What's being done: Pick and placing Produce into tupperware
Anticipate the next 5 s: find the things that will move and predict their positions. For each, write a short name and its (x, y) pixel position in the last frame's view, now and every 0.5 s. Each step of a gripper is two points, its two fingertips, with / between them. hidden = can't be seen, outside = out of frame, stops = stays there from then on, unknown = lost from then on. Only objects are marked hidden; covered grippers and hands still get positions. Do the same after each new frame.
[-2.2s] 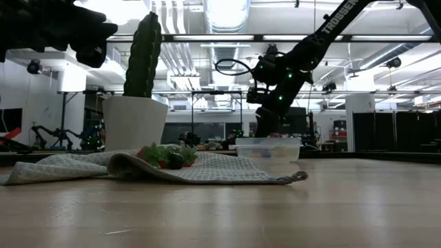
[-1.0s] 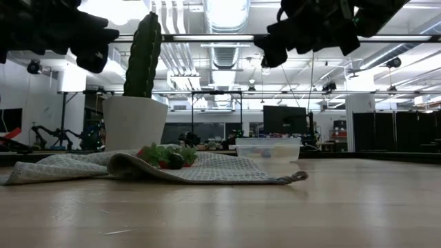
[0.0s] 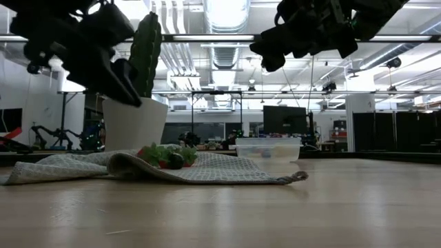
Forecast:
robot's left gripper: (140, 99)/(134, 97) (147, 129)/(139, 132) (147, 124)/(136, 128) (152, 137)/(141, 143) (154, 148)/(144, 156) (156, 145)/(148, 153) (155, 146)/(149, 151) (154, 144)/(150, 147) (153, 138)/(150, 140) (160, 136)/(150, 143) (163, 151)/(153, 160)

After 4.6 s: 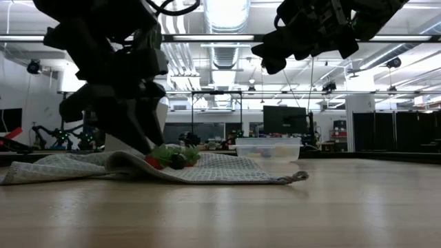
red strawberry: (156, 158) (156, 158) (156, 158) (153, 158) (152, 158) (153, 158) (153, 158) (154, 144) (156, 127) (158, 111) (167, 101)
dark round grape: (178, 161) (175, 162) (174, 162) (169, 162) (167, 162) (167, 162) (167, 162) (171, 162) (176, 162) (180, 163) (180, 163)
grey patterned dish towel: (153, 168) (152, 167) (152, 168) (146, 169) stops
robot's left gripper: (163, 137)/(153, 144) (164, 150)/(154, 158) (162, 144)/(158, 148) (161, 145)/(155, 150) (158, 147)/(148, 155) (157, 148)/(148, 156) (156, 149)/(150, 154) (158, 143)/(153, 147) (157, 129)/(152, 133) (167, 93)/(163, 95) (178, 79)/(175, 80)
robot's right gripper: (261, 43)/(252, 51) (261, 43)/(252, 51) (261, 44)/(252, 52) (262, 45)/(253, 53) (262, 45)/(253, 54) (262, 46)/(253, 54) (262, 46)/(253, 54) (262, 46)/(253, 54) (262, 46)/(253, 54) (264, 50)/(255, 58) (240, 45)/(227, 54)

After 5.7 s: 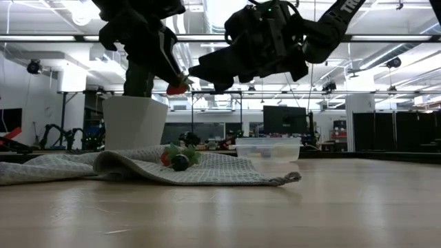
red strawberry: (178, 86) (180, 85) (181, 84) (183, 83) (183, 83) (183, 82) (187, 90) (195, 103) (214, 112) (252, 117) (261, 135)
robot's left gripper: (180, 77)/(177, 79) (182, 76)/(179, 77) (182, 76)/(179, 77) (184, 74)/(182, 75) (184, 74)/(182, 75) (184, 74)/(181, 75) (186, 71)/(179, 71) (164, 35)/(155, 24) (147, 5)/outside (145, 10)/outside (145, 11)/outside
robot's right gripper: (199, 64)/(189, 72) (196, 66)/(189, 74) (194, 67)/(189, 72) (194, 67)/(190, 72) (191, 72)/(190, 73) (190, 73)/(190, 73) (191, 74)/(191, 74) (198, 93)/(198, 93) (217, 106)/(217, 106) (257, 112)/(257, 112) (262, 133)/(262, 133)

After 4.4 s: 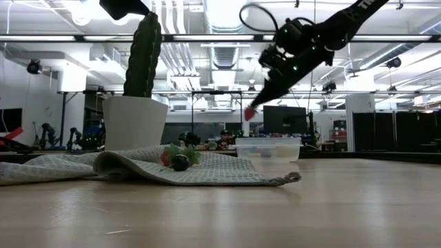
red strawberry: (250, 113) (259, 131) (265, 144) (266, 149) stops
robot's left gripper: (144, 9)/outside (145, 11)/outside (145, 11)/outside (145, 12)/outside (145, 12)/outside (145, 12)/outside (147, 16)/outside (146, 19)/(135, 2) (138, 24)/(127, 8) stops
robot's right gripper: (250, 106)/(250, 106) (262, 130)/(262, 130) (268, 137)/(268, 137) (267, 137)/(267, 137) (259, 118)/(259, 119) (256, 40)/(252, 44) (252, 54)/(247, 57) (217, 68)/(202, 74) (189, 128)/(179, 132) (189, 146)/(179, 147) (186, 155)/(177, 155)

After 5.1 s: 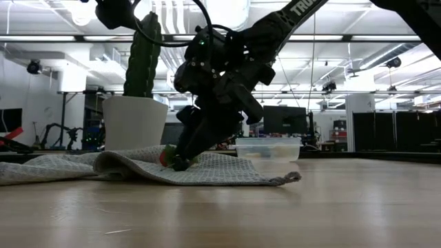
dark round grape: (180, 163) (180, 163) (180, 163) (180, 163) (180, 163) (178, 158) (172, 131) (191, 104) (233, 107) (254, 127) (255, 133)
robot's right gripper: (186, 156)/(177, 156) (183, 155)/(174, 155) (188, 161)/(178, 161) (184, 160)/(175, 160) (183, 164)/(178, 164) (181, 164)/(178, 164) (168, 130)/(165, 131) (191, 103)/(190, 103) (234, 105)/(234, 105) (254, 130)/(254, 129) (255, 139)/(255, 139)

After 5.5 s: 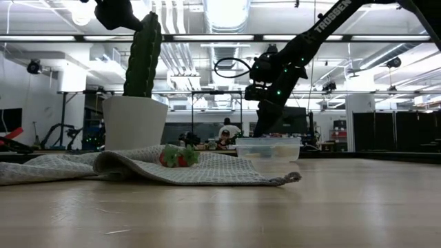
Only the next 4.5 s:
dark round grape: (256, 140) (256, 150) stops
robot's left gripper: (138, 25)/(128, 8) (138, 25)/(128, 8) (138, 24)/(128, 7) (143, 19)/(132, 1) (143, 19)/(132, 1) (145, 24)/(135, 7) (149, 34)/(140, 19) (174, 75)/(167, 81) (176, 111)/(167, 123) (174, 126)/(163, 138)
robot's right gripper: (254, 139)/(254, 138) (246, 116)/(246, 119) outside outside outside/(335, 2) (330, 25)/(326, 29) (327, 44)/(327, 45) (326, 37)/(326, 37) (324, 45)/(324, 45) (323, 48)/(323, 48)

